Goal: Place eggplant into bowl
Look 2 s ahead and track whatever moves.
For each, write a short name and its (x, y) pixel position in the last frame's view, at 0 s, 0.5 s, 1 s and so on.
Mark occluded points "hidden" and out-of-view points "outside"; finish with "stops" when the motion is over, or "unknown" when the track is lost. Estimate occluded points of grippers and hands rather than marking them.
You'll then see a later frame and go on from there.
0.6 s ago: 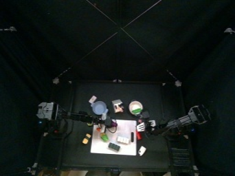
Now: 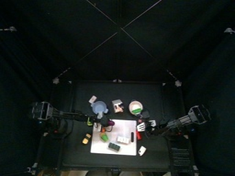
purple toy eggplant: (111, 123) (105, 115) (102, 108) stops
robot's left gripper: (110, 123) (102, 114) (101, 109) stops

